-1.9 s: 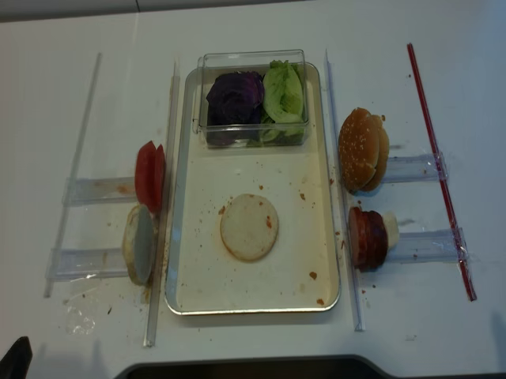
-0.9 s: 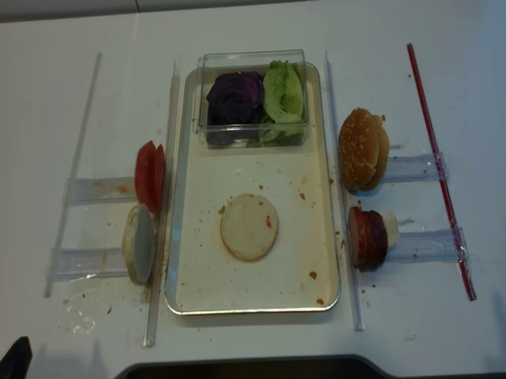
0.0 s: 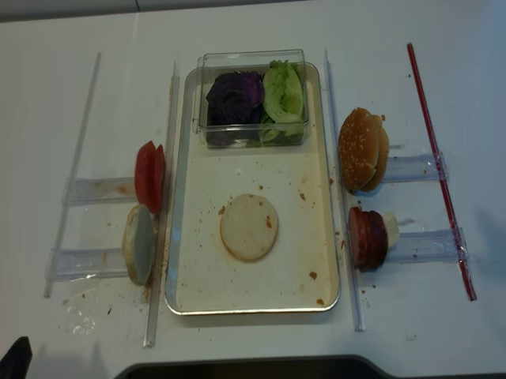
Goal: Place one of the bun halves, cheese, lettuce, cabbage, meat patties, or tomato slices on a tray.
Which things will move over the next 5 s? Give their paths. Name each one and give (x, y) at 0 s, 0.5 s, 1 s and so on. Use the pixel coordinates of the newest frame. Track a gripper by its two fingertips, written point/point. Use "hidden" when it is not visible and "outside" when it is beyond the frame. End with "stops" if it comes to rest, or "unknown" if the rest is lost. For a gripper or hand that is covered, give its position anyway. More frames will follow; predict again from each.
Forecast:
right gripper: outside outside outside outside outside outside (274, 43)/(315, 28) (271, 51)/(311, 36) (267, 66)/(304, 52) (262, 82)/(297, 67) (264, 88)/(298, 71)

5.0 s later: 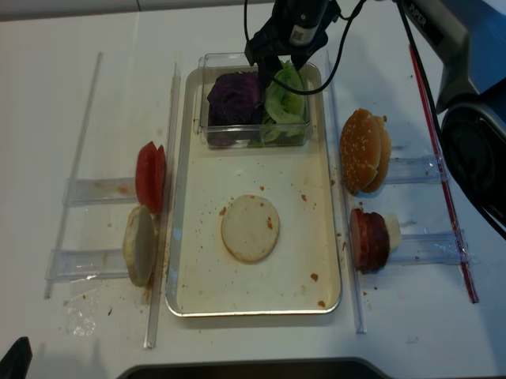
green lettuce leaf: (284, 98) (284, 98) (285, 99) (285, 100) (285, 100) (285, 100) (287, 100) (289, 100) (289, 101) (287, 89) (284, 64)
right gripper: (265, 88)/(298, 71) (268, 82)/(300, 64) (269, 92)/(299, 74) (268, 104)/(297, 88) (278, 104)/(289, 98) (279, 104)/(290, 98) (270, 107)/(297, 93) (269, 108)/(296, 94) (280, 107)/(290, 101) (282, 87)/(286, 84) (279, 55)/(283, 53)

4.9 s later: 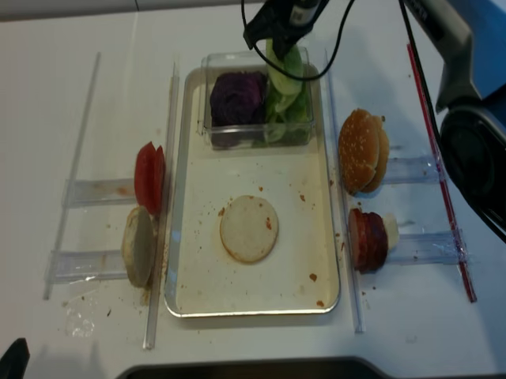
green lettuce leaf: (284, 68) (287, 42) (294, 35) (288, 82) (275, 136) (266, 178) (258, 208) (252, 221) (252, 227) stops
right gripper: (279, 60)/(283, 58) (281, 30)/(285, 27) (288, 17)/(294, 14) (280, 58)/(285, 55) (266, 112)/(271, 109) (256, 157)/(261, 154) (247, 189)/(252, 186) (239, 206)/(244, 203) (239, 216)/(244, 212) (234, 220)/(247, 207) (229, 224)/(250, 202)

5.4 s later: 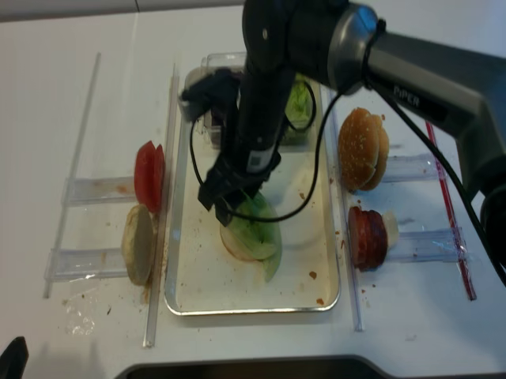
right gripper: (225, 227)/(253, 198) (219, 191)/(248, 163) (234, 140)/(264, 116) (322, 58)/(355, 46) (418, 38)/(453, 30) (478, 94)/(502, 89) (501, 171)/(504, 170) outside outside outside outside

